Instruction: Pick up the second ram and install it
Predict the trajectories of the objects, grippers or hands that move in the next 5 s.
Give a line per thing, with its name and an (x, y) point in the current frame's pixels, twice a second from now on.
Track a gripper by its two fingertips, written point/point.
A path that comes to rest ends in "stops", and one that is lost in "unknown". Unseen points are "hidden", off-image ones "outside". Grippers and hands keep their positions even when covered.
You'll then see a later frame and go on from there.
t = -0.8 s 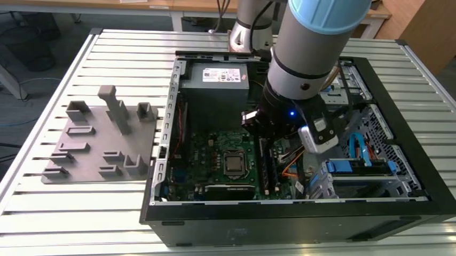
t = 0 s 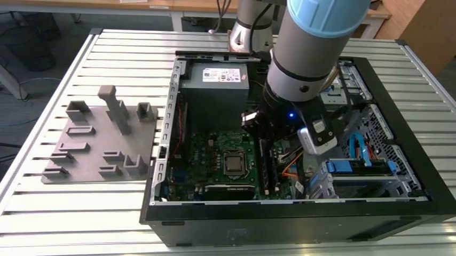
gripper: (267, 146)/(267, 146) (266, 147)/(266, 147) (265, 143)/(265, 143) (263, 138)/(262, 138) (262, 138)/(261, 138) (261, 139)/(261, 139) (261, 140)/(261, 140) (262, 138)/(261, 138) (262, 139)/(262, 139) (263, 146)/(263, 146) (264, 153)/(264, 153)

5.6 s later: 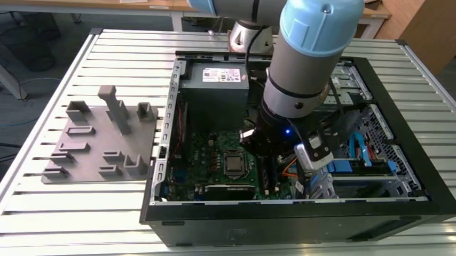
gripper: (265, 163)/(265, 163) (266, 171)/(266, 171) (266, 172)/(266, 172) (265, 173)/(265, 173) (265, 173)/(265, 173) (266, 169)/(266, 169) (266, 164)/(265, 164) (265, 156)/(264, 156) (264, 152)/(264, 152) (266, 148)/(265, 148) (266, 147)/(266, 147)

